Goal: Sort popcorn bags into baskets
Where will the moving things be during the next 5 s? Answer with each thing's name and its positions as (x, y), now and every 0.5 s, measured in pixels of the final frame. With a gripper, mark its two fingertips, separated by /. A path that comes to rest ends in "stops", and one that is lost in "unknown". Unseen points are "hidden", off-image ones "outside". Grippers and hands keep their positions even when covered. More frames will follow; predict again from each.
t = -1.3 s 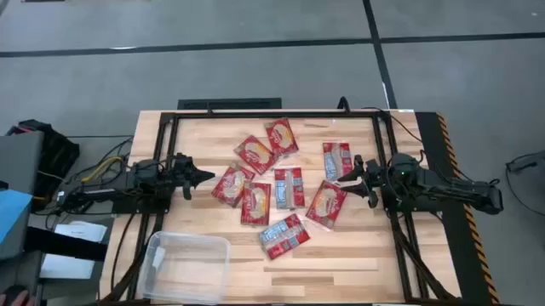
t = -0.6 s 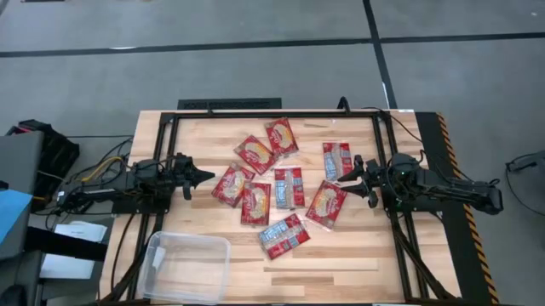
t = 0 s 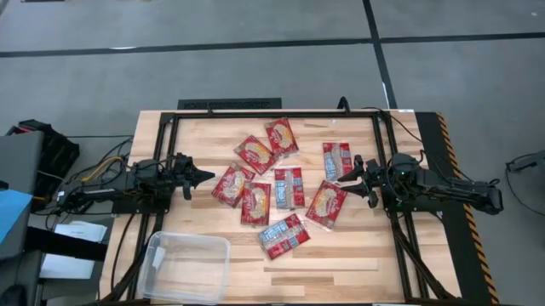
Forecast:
robot's left gripper: (215, 175)/(215, 175) (214, 167)/(214, 167) (213, 163)/(213, 163) (205, 147)/(205, 148) (197, 138)/(194, 138) (194, 125)/(192, 126) (214, 119)/(218, 124) (210, 122)/(219, 128) (213, 140)/(224, 148) (216, 167)/(227, 172) (218, 180)/(228, 184)
robot's right gripper: (341, 189)/(338, 180) (341, 189)/(338, 181) (341, 189)/(338, 180) (338, 180)/(337, 172) (340, 175)/(338, 169) (342, 160)/(341, 157) (348, 152)/(346, 149) (356, 147)/(359, 139) (330, 167)/(337, 154) (313, 186)/(319, 171) (308, 186)/(314, 172)

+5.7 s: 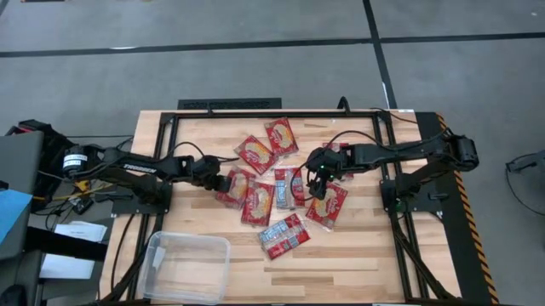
red popcorn bag: (235, 186) (237, 186) (228, 187) (198, 241) (197, 252) (195, 263) (191, 271) (196, 268) (200, 265) stops
red popcorn bag: (258, 204) (259, 205) (267, 212) stops
robot's left gripper: (222, 187)/(222, 187) (230, 182)/(230, 182) (220, 180)/(220, 180) (192, 231)/(192, 231) (182, 254)/(182, 254) (194, 259)/(194, 259) (191, 263)/(191, 263) (192, 258)/(191, 264) (199, 244)/(200, 255) (230, 182)/(235, 192) (252, 181)/(261, 194)
robot's right gripper: (307, 186)/(312, 172) (307, 186)/(312, 172) (305, 185)/(311, 171) (304, 183)/(309, 169) (304, 181)/(309, 167) (302, 180)/(308, 166) (302, 180)/(308, 166) (302, 180)/(308, 166) (302, 179)/(308, 164) (302, 178)/(308, 164) (313, 175)/(321, 162)

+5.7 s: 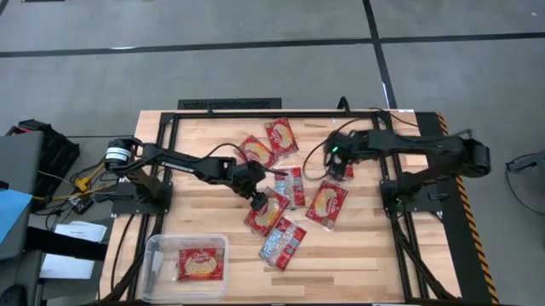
red popcorn bag: (267, 212) (268, 213) (269, 214) (266, 213) (254, 215) (231, 232) (207, 249) (190, 264) (197, 268) (204, 273) (205, 272)
robot's left gripper: (258, 191)/(267, 202) (257, 192)/(265, 202) (258, 202)/(266, 209) (263, 208)/(263, 208) (265, 197)/(265, 197) (245, 200)/(245, 201) (207, 231)/(207, 231) (203, 255)/(203, 255) (204, 259)/(204, 260) (207, 254)/(207, 259) (212, 229)/(213, 235)
robot's right gripper: (333, 163)/(342, 149) (359, 139)/(372, 131) stops

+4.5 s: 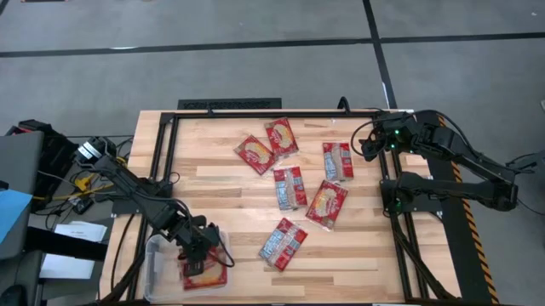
red popcorn bag: (255, 155) (255, 155) (255, 155) (255, 155) (255, 155) (255, 155) (259, 154) (268, 154) (269, 159) (261, 170) (255, 180)
robot's left gripper: (207, 254)/(207, 259) (212, 229)/(213, 235) (235, 160)/(243, 169) (249, 159)/(260, 169) (245, 149)/(258, 156) (236, 147)/(250, 151) (241, 149)/(255, 154) (247, 156)/(255, 159) (256, 160)/(256, 160) (261, 166)/(261, 166) (251, 172)/(251, 172)

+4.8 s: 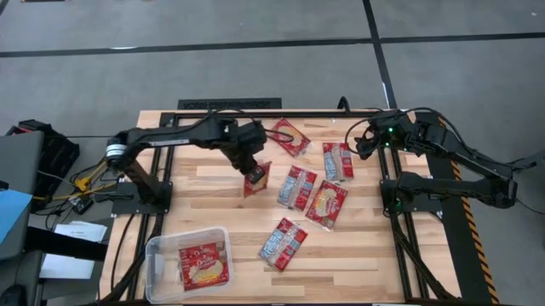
red popcorn bag: (256, 176) (254, 187) (255, 193) (255, 193) (255, 193) (255, 193) (252, 192) (253, 191) (260, 189) (253, 200) (237, 237)
robot's left gripper: (253, 171)/(253, 171) (251, 175)/(251, 175) (250, 172)/(252, 176) (251, 180)/(249, 198) (269, 177)/(260, 193) (266, 184)/(254, 196) (257, 191)/(254, 194) (260, 188)/(260, 188) (261, 178)/(261, 178) (253, 186)/(253, 186) (232, 230)/(232, 231)

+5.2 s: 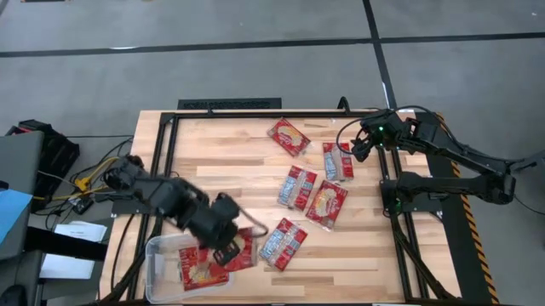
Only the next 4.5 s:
red popcorn bag: (230, 252) (215, 255) (199, 259) (193, 260) (199, 258) stops
robot's left gripper: (224, 242)/(224, 242) (184, 253)/(185, 253) (184, 245)/(184, 245) (193, 251)/(194, 251) (199, 248)/(201, 250) (199, 248)/(202, 253) (214, 242)/(216, 245) (254, 173)/(260, 184) (273, 204)/(281, 216) (269, 213)/(279, 225)

